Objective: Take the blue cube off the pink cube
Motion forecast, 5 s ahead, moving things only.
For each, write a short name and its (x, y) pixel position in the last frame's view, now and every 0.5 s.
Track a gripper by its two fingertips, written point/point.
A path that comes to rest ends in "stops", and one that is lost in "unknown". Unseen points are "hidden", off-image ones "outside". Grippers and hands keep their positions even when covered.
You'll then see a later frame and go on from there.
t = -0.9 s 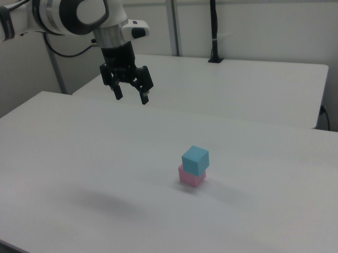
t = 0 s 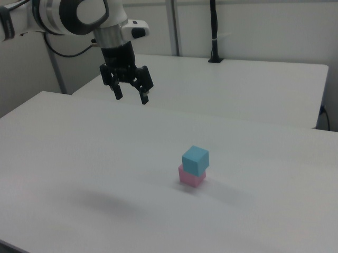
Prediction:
blue cube: (195, 161) (195, 161) (195, 161) (196, 161) (196, 161) (195, 161) (169, 164) (142, 167) (127, 172) (131, 179) (132, 180)
gripper: (145, 103)/(121, 99) (156, 107)/(132, 103) (190, 134)/(162, 130) (202, 159)/(179, 152) (201, 166)/(180, 158) (199, 163)/(185, 158) (181, 159)/(163, 154) (140, 169)/(123, 165) (130, 173)/(116, 169) (137, 177)/(118, 174) (142, 160)/(121, 155)

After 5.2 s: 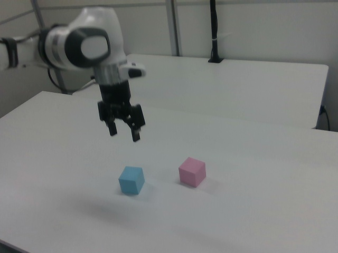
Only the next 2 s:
gripper: (136, 140)/(115, 135) (134, 112)/(113, 103) (141, 101)/(115, 96) stops

